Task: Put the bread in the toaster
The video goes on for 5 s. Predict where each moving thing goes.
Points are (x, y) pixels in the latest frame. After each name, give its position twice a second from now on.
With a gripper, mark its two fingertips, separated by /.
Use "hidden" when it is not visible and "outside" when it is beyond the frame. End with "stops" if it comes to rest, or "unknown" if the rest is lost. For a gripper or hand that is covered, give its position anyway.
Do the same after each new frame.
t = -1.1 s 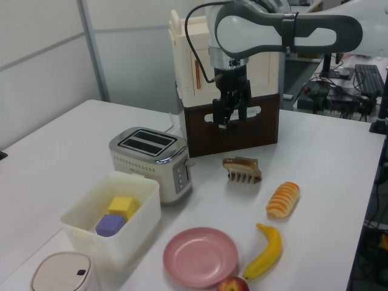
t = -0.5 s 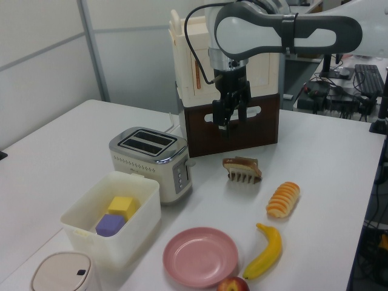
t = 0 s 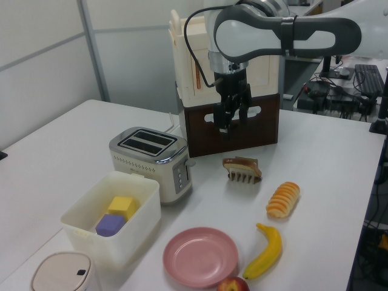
slice of bread: (242, 169) (242, 169) (242, 169) (242, 169) (242, 169) (238, 169) (218, 125) (185, 104) (152, 118) (141, 123) (139, 126)
gripper: (243, 124)/(227, 139) (243, 126)/(227, 141) (237, 125)/(220, 140) (244, 133)/(233, 152) (242, 152)/(235, 171) (236, 161)/(235, 164) (222, 109)/(220, 112) (190, 92)/(189, 93) (157, 107)/(155, 108) (145, 120)/(143, 121) (143, 118)/(140, 118)

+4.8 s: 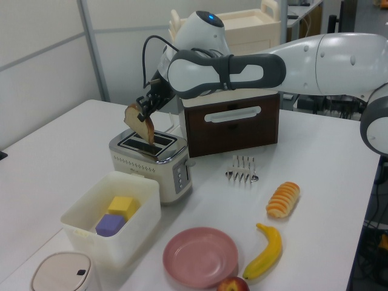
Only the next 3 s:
slice of bread: (139, 124) (139, 128) (145, 134) (143, 144) (141, 149) stops
gripper: (143, 119)/(141, 119) (144, 120)/(141, 121) (154, 131)/(152, 132) (162, 125)/(145, 129) (188, 120)/(167, 128) (236, 123)/(218, 136) (245, 123)/(227, 136)

